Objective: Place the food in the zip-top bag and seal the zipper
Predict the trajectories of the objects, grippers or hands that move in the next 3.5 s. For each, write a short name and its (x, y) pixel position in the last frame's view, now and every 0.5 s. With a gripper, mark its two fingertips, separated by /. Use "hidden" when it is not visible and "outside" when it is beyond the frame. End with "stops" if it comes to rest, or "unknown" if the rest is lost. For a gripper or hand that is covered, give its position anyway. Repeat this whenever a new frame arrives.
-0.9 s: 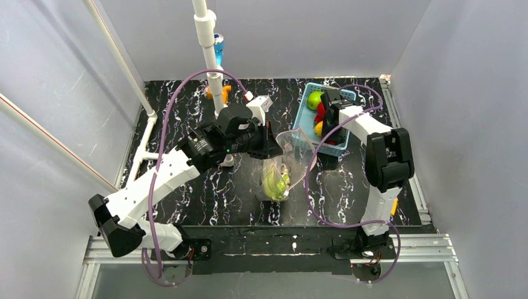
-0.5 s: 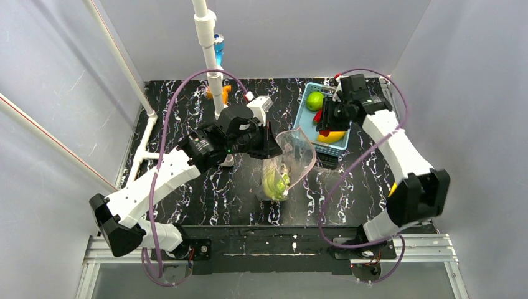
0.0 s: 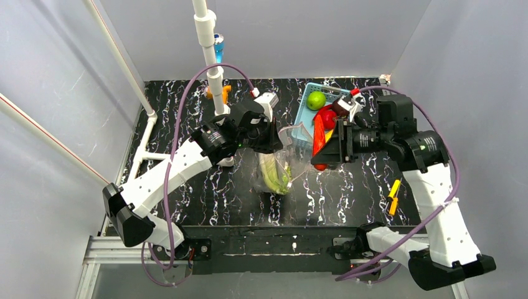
orange-red carrot: (319, 143) (305, 153) (291, 162) (278, 166) (272, 165) stops
robot's left gripper: (283, 145)/(283, 145) (286, 147)/(286, 147) (286, 151)/(286, 151) (287, 151)/(287, 151) (280, 146)/(280, 146) (269, 144)/(269, 144) stops
robot's right gripper: (311, 160)/(316, 160) (296, 172)/(300, 175) (290, 164)/(297, 168) (287, 158)/(301, 162) (308, 129)/(328, 128) (319, 95)/(342, 103) (307, 114)/(326, 122) (318, 134)/(339, 141)

